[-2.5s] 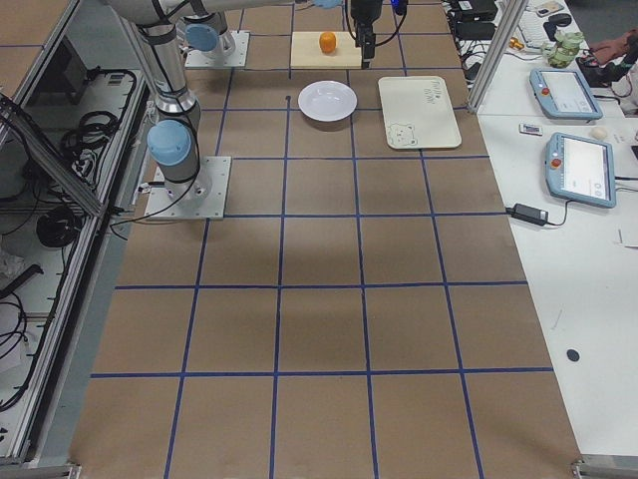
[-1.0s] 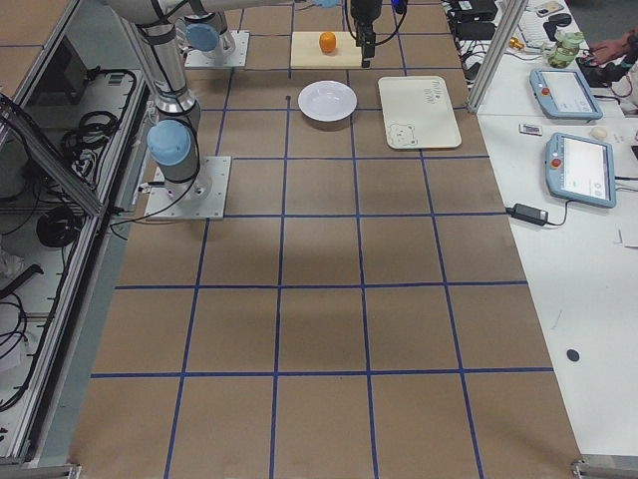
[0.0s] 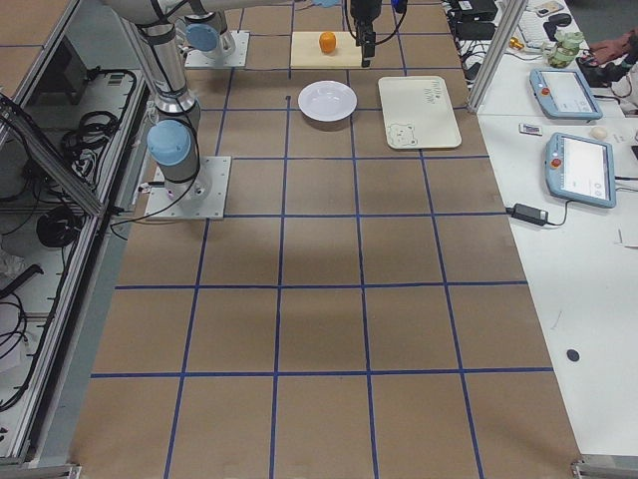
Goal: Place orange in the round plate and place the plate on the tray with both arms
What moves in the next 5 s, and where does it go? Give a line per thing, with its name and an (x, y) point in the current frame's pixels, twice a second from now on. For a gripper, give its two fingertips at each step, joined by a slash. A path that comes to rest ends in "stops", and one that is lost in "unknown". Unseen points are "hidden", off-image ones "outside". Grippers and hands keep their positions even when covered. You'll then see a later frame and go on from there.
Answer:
orange: (328, 42) (328, 42) (328, 42) (328, 42) (328, 42) (330, 43) (333, 49) (329, 66) (325, 83) (322, 95) (323, 95)
robot's left gripper: outside outside (335, 8)/(337, 21) (332, 23)/(333, 38) (330, 32)/(328, 46) (331, 37)/(330, 48) (334, 43)/(337, 54) (326, 63)/(334, 73) (318, 84)/(330, 93) (317, 86)/(332, 98) (338, 58)/(352, 69)

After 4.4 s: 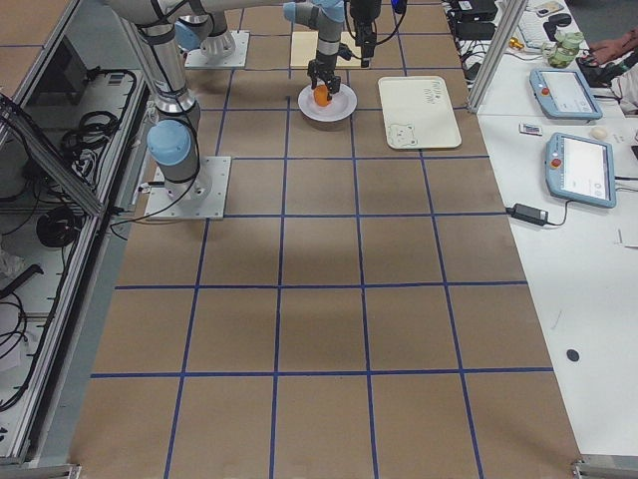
white round plate: (327, 101) (327, 101) (327, 101) (327, 101) (327, 101) (327, 101) (327, 101) (327, 101) (333, 98) (342, 94) (356, 91)
robot's left gripper: (316, 89)/(329, 98) (332, 71)/(347, 81) (348, 16)/(359, 28) outside outside outside outside outside outside outside outside
robot's right gripper: (360, 47)/(365, 67) (364, 48)/(369, 68) (368, 65)/(370, 88) (349, 93)/(347, 116) (334, 103)/(330, 126) (330, 105)/(326, 127) (328, 107)/(324, 127) (327, 112)/(326, 123) (327, 114)/(327, 117) (339, 108)/(339, 110) (352, 104)/(351, 106)

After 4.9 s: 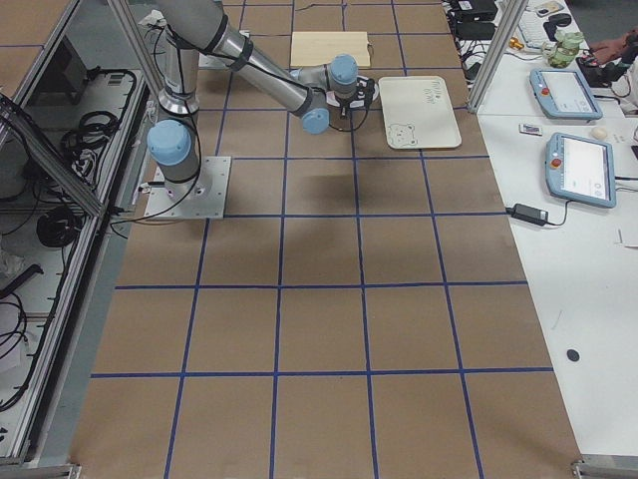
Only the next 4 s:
white round plate: (350, 91) (384, 94) (402, 98) (412, 102) (418, 104) stops
robot's right gripper: (348, 105)/(348, 107) (378, 103)/(378, 104) (411, 113)/(411, 114) (414, 116)/(412, 123) (423, 115)/(419, 136) (400, 99)/(398, 120) (363, 73)/(366, 93) (347, 63)/(350, 83) (351, 62)/(353, 82)

